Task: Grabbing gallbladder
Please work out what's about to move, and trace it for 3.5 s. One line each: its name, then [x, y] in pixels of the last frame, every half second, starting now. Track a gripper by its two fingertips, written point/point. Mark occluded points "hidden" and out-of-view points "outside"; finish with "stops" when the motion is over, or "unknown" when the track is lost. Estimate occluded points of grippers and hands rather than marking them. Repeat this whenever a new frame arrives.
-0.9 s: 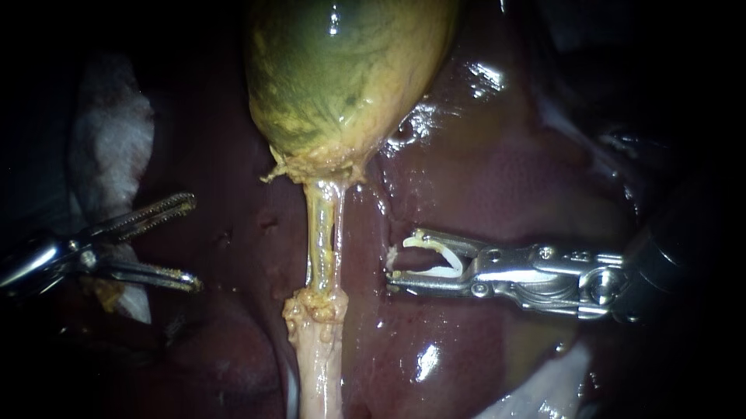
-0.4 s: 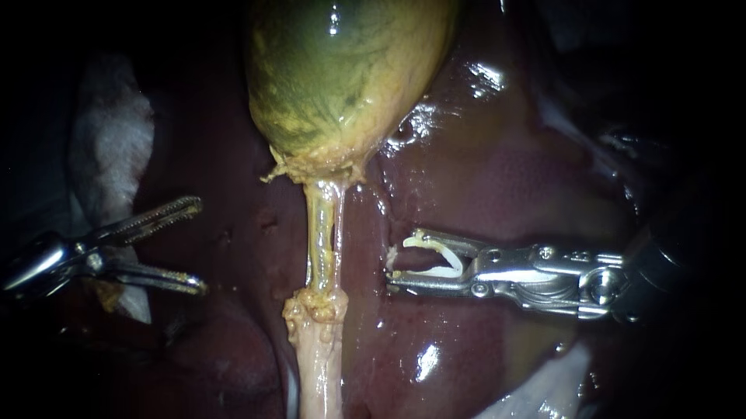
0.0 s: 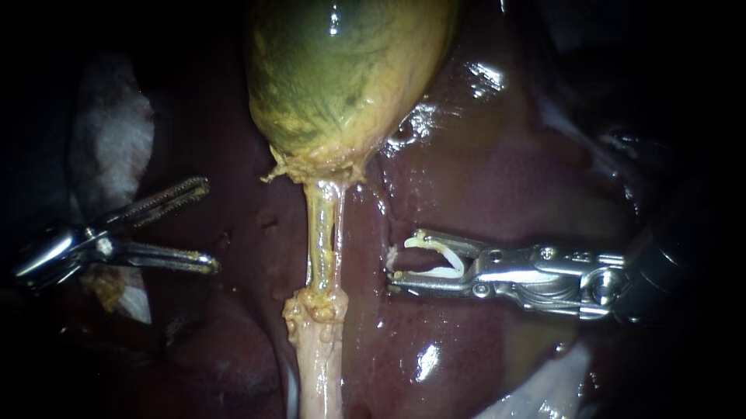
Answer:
left gripper: [207, 184]/[217, 267] [241, 177]/[258, 250] [258, 167]/[272, 225] [275, 158]/[287, 200] [291, 148]/[302, 175] [283, 158]/[290, 176] [269, 164]/[273, 177] [244, 163]/[248, 176]

